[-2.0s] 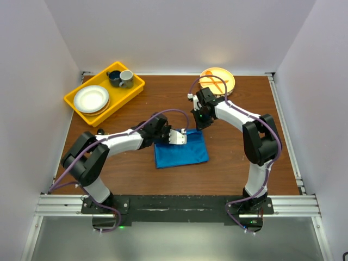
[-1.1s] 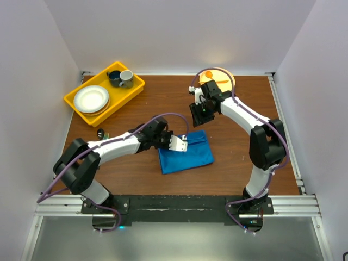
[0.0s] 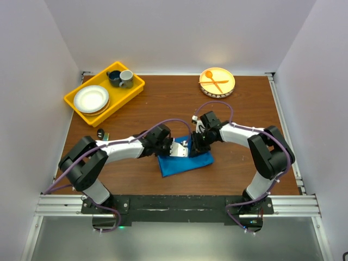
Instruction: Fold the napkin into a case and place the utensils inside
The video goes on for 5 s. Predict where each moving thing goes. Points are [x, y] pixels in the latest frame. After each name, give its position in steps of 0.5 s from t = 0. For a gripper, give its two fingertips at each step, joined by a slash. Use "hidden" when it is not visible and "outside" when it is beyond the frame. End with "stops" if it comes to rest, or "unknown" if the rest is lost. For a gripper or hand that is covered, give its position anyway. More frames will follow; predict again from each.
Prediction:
blue cloth napkin: [185, 155] [185, 155] [185, 155] [186, 155] [179, 148] stops
robot's left gripper: [168, 148]/[168, 148] [170, 149]/[170, 149] [168, 154]/[168, 154] [169, 151]/[169, 151] [163, 142]/[163, 142] [163, 142]/[163, 142] [162, 146]/[162, 146] [163, 149]/[163, 149] [163, 150]/[163, 150] [164, 148]/[164, 149] [154, 124]/[157, 133]
robot's right gripper: [189, 156]/[192, 156] [189, 156]/[192, 156] [189, 155]/[192, 155] [186, 138]/[190, 138] [184, 130]/[188, 130] [181, 148]/[183, 148] [184, 148]/[185, 148] [184, 148]/[184, 148] [176, 133]/[178, 133] [174, 138]/[176, 138] [175, 136]/[177, 136]

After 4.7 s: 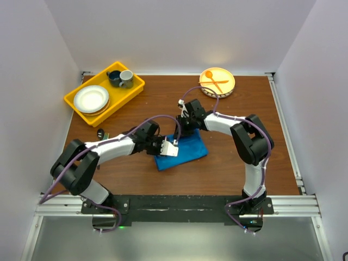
robot's left gripper: [162, 144]/[161, 151] [154, 128]/[157, 132] [157, 135]/[159, 136] [157, 144]/[158, 144] [157, 140]/[157, 141] [157, 140]/[157, 141] [155, 138]/[158, 141] [162, 130]/[162, 130] [157, 139]/[157, 139] stops
robot's right gripper: [174, 137]/[177, 137] [175, 136]/[177, 136] [175, 135]/[177, 135] [175, 135]/[178, 135] [177, 135]/[180, 135] [164, 131]/[166, 132] [163, 136]/[164, 136] [164, 136]/[164, 136] [163, 136]/[164, 136] [167, 133]/[168, 134] [184, 130]/[185, 131]

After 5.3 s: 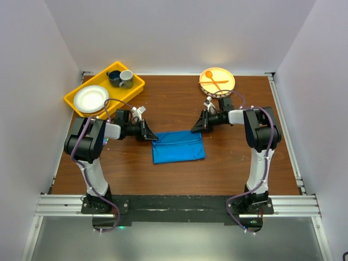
robot's left gripper: [157, 138]/[157, 138] [157, 138]/[157, 138] [157, 138]/[157, 138] [155, 138]/[156, 138] [163, 137]/[164, 137] [162, 147]/[162, 147] [162, 147]/[162, 147] [160, 145]/[160, 145] [155, 138]/[155, 138] [151, 138]/[151, 138] [154, 140]/[154, 140]
robot's right gripper: [192, 131]/[193, 132] [185, 124]/[187, 126] [159, 130]/[161, 132] [160, 131]/[161, 131] [160, 131]/[161, 131] [160, 130]/[161, 131] [157, 134]/[159, 135] [158, 139]/[158, 139] stops

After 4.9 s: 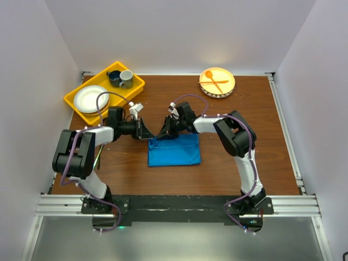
robot's left gripper: [154, 136]/[154, 136] [152, 143]/[154, 143] [153, 155]/[152, 167] [165, 162]/[163, 169] [165, 158]/[165, 158] [166, 148]/[166, 148] [163, 140]/[164, 151] [156, 158]/[155, 169] [154, 162]/[154, 162] [156, 139]/[156, 139] [156, 142]/[156, 142]

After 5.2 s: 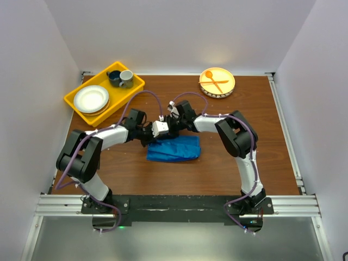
blue cloth napkin: [174, 148] [175, 146] [175, 145] [175, 145] [176, 143] [176, 139] [173, 137] [174, 138] [174, 140] stops
robot's right gripper: [158, 138]/[160, 138] [181, 128]/[188, 126] [172, 164]/[171, 152] [169, 164]/[167, 154] [167, 154]/[167, 154] [170, 139]/[170, 139] [164, 138]/[164, 138] [172, 143]/[172, 143] [175, 144]/[176, 138] [183, 154]/[182, 144] [180, 150]/[180, 150]

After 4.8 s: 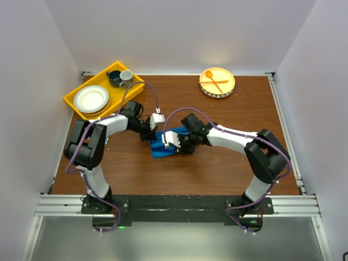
robot's left gripper: [157, 140]/[157, 140] [157, 140]/[157, 140] [157, 140]/[157, 140] [156, 141]/[156, 141] [156, 144]/[156, 146] [154, 139]/[156, 142] [154, 141]/[155, 143] [151, 135]/[153, 138] [151, 140]/[155, 142] [153, 146]/[157, 148] [156, 145]/[158, 146]
robot's right gripper: [180, 154]/[179, 147] [177, 144]/[177, 144] [175, 134]/[175, 134] [176, 137]/[176, 137] stops

